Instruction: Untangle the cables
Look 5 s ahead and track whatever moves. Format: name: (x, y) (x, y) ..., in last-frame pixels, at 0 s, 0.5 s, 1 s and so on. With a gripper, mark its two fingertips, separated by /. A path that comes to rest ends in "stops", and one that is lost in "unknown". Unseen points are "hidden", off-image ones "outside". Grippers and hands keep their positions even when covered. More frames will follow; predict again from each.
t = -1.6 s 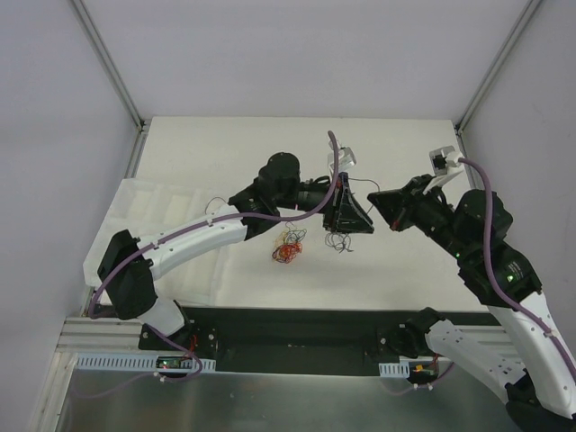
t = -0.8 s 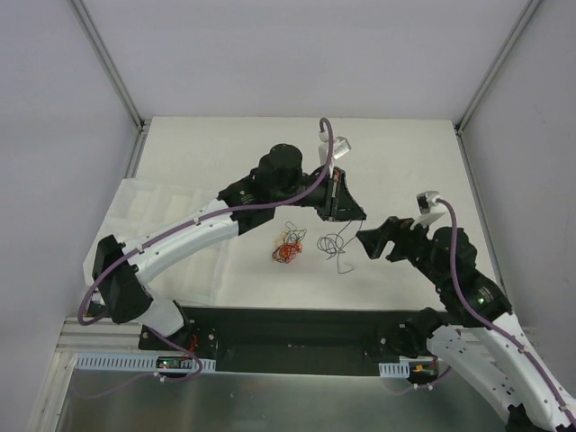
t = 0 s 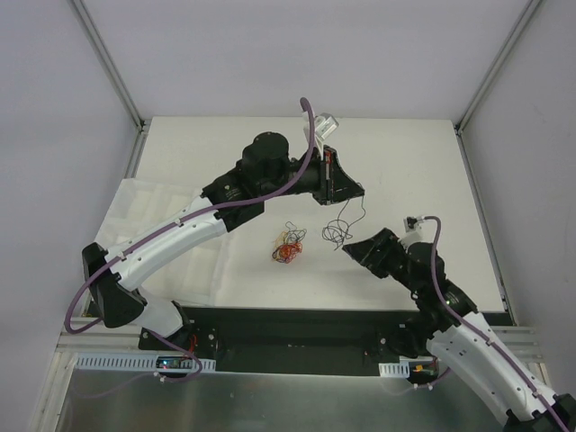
long dark purple cable: (341, 226) (344, 221) (347, 217) (349, 214) (349, 218) (347, 215) (334, 205) (300, 185) (281, 188) (270, 208) (258, 210)
robot's left gripper: (365, 190)/(365, 190) (366, 184)/(366, 184) (363, 180)/(363, 180) (365, 178)/(365, 178) (365, 178)/(365, 178) (365, 179)/(365, 179) (335, 140)/(335, 140) (275, 94)/(275, 94) (225, 86)/(225, 86) (213, 165)/(213, 165) (202, 201)/(202, 201)
robot's right gripper: (344, 247)/(355, 255) (363, 245)/(372, 264) (361, 239)/(363, 254) (346, 246)/(345, 259) (335, 246)/(334, 257) (329, 247)/(328, 249) (331, 267)/(331, 267) (338, 269)/(338, 269) (343, 268)/(343, 268) (336, 199)/(336, 199) (303, 172)/(303, 172)

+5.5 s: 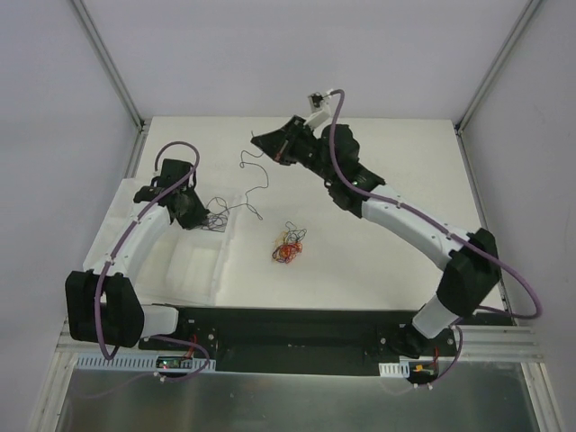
long dark purple cable: (241, 197) (214, 186) (213, 206) (214, 214) stops
black cable: (291, 239) (291, 239) (291, 239) (291, 239) (291, 239) (291, 239) (291, 239) (291, 239) (309, 229) (341, 212) (369, 194)
orange cable: (288, 251) (288, 251) (288, 251) (288, 251) (288, 251) (288, 251) (288, 251) (288, 251) (296, 246) (308, 242) (307, 236)
yellow cable: (284, 241) (284, 241) (284, 241) (284, 241) (284, 241) (284, 241) (284, 241) (284, 241) (293, 238) (306, 236) (304, 232)
short dark purple cable: (286, 248) (286, 248) (286, 248) (286, 248) (286, 248) (286, 248) (286, 248) (286, 248) (293, 247) (302, 246) (304, 237)
robot's left gripper: (206, 222)/(208, 221) (171, 227)/(195, 208) (149, 211)/(177, 192) (171, 192)/(198, 181) (172, 195)/(199, 184) (241, 213)/(259, 211) (267, 231)/(282, 230) (273, 242)/(292, 242) (278, 242)/(297, 242) (284, 239)/(302, 238) (286, 238)/(305, 237)
robot's right gripper: (253, 139)/(253, 139) (203, 140)/(203, 140) (202, 180)/(202, 180) (217, 213)/(217, 213) (222, 208)/(238, 202) (297, 248)/(314, 245) (297, 232)/(303, 232) (298, 230)/(300, 230) (321, 211)/(321, 211) (402, 168)/(402, 168) (427, 158)/(427, 158)

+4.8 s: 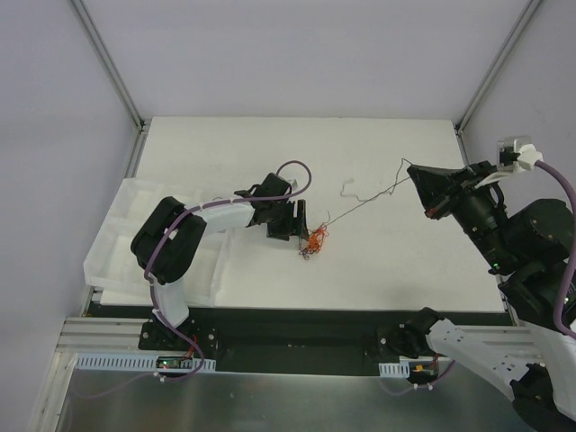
black cable: (362, 202) (378, 185) (399, 215) (346, 245) (333, 277) (344, 284) (351, 289) (351, 289) (350, 289) (341, 285) (302, 259)
orange cable: (315, 240) (297, 230) (295, 232) (295, 234) (293, 236) (293, 234) (293, 233) hidden (295, 230) (295, 230) hidden
yellow cable: (312, 236) (294, 229) (290, 226) (292, 229) hidden hidden hidden hidden (289, 223) (289, 223) hidden
short dark purple cable: (308, 247) (300, 225) (300, 225) (301, 228) hidden hidden hidden hidden (300, 224) (300, 224) hidden
robot's left gripper: (286, 238)/(304, 238) (276, 234)/(298, 235) (286, 204)/(305, 213) (300, 208)/(315, 221) (303, 228)/(319, 238) (305, 248)/(323, 261) (341, 244)/(356, 256) (339, 267)/(356, 275) (346, 274)/(361, 281) (337, 266)/(337, 266) (301, 204)/(301, 204)
robot's right gripper: (413, 165)/(413, 165) (430, 161)/(430, 161) (420, 177)/(420, 177) (370, 225)/(370, 225) (333, 260)/(335, 260) (361, 243)/(386, 249) (387, 239)/(412, 249) (406, 242)/(430, 253) stops

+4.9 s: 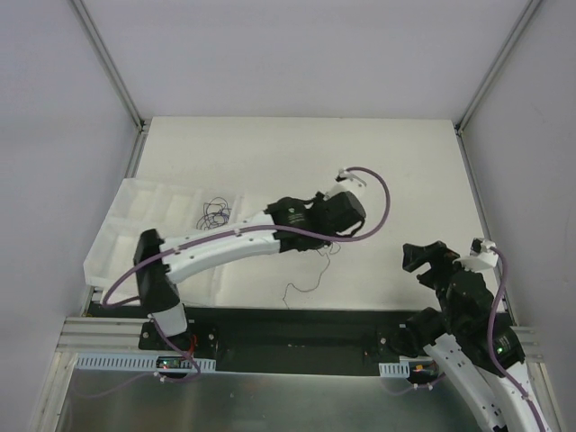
black cable: (315, 264) (250, 238) (208, 238) (202, 242) (201, 214) (199, 241) (201, 257) (204, 259) (203, 261) (202, 269) (201, 273)
robot's left gripper: (319, 221)/(319, 221) (224, 169)/(224, 169) (177, 205)/(177, 205) (164, 212)/(164, 212) (161, 177)/(161, 177) (171, 201)/(171, 201) (187, 234)/(187, 234) (188, 239)/(188, 239) (175, 248)/(175, 248) (189, 266)/(189, 266) (185, 278)/(185, 278)
robot's right gripper: (407, 245)/(431, 257) (402, 244)/(426, 256) (397, 242)/(421, 253) (394, 242)/(418, 254) (394, 243)/(418, 254) (392, 241)/(416, 253) (384, 239)/(408, 250) stops

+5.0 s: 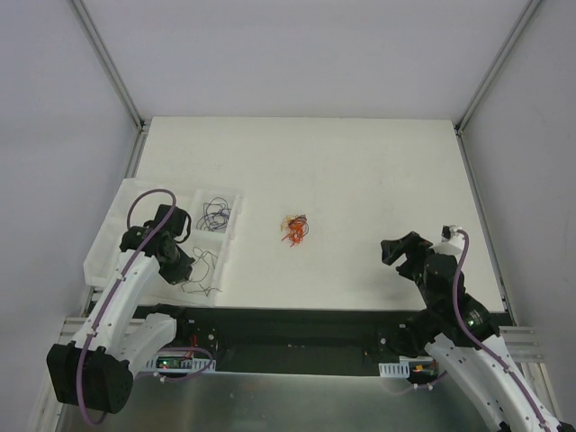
orange cable: (295, 230) (295, 230) (295, 230) (295, 231) (297, 237) (306, 259) (308, 262) (306, 261) (300, 238) (303, 244) (306, 253)
yellow cable: (289, 223) (289, 223) (289, 223) (289, 223) (290, 229) (300, 254) (301, 258) (299, 256) (293, 233) (296, 239) (299, 248)
short dark purple cable: (300, 224) (300, 224) (300, 224) (300, 224) (301, 229) (308, 252) (310, 255) (308, 254) (301, 230) (304, 238) (307, 247)
robot's left gripper: (185, 278)/(185, 278) (183, 264)/(190, 259) (175, 239)/(204, 223) (261, 211)/(281, 205) (268, 221)/(285, 214) (293, 251)/(303, 249) (291, 256)/(303, 256) (300, 262)/(301, 263) (292, 237)/(292, 237) (300, 244)/(300, 244) (304, 249)/(304, 249)
robot's right gripper: (384, 242)/(407, 253) (383, 243)/(406, 253) (366, 245)/(393, 251) (304, 227)/(318, 229) (296, 227)/(296, 227) (305, 255)/(305, 255) (308, 258)/(308, 258) (309, 258)/(309, 258) (343, 256)/(344, 256) (320, 257)/(336, 251) (313, 258)/(322, 255)

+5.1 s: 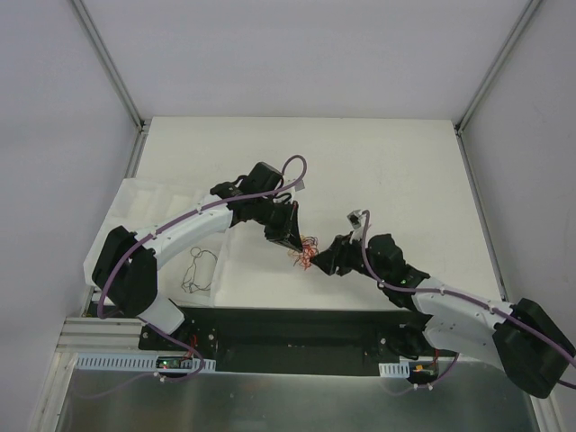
orange cable: (307, 254) (325, 246) (352, 255) (385, 249) hidden (389, 239) stops
yellow cable: (300, 248) (305, 244) (304, 251) (296, 254) (280, 251) (294, 252) (298, 253) (291, 243) (282, 222) (258, 228) (280, 255)
short dark purple cable: (308, 247) (320, 240) (330, 248) (319, 247) (286, 257) (300, 261) (304, 263) (317, 253) (374, 230) (460, 214) (379, 223)
robot's left gripper: (304, 249)/(304, 249) (304, 249)/(304, 249) (297, 258)/(297, 258) (275, 261)/(275, 261) (279, 259)/(279, 259) (296, 260)/(296, 260) (297, 260)/(297, 260) (285, 248)/(285, 248) (259, 228)/(259, 228) (248, 240)/(248, 240) (269, 259)/(269, 259)
robot's right gripper: (310, 258)/(318, 255) (338, 245)/(338, 245) (382, 254)/(382, 254) (424, 246)/(424, 246) (423, 238)/(423, 238) (349, 249)/(371, 247) (310, 266)/(319, 263) (332, 253)/(332, 253) (427, 235)/(427, 235) (462, 217)/(462, 217) (407, 204)/(407, 204)

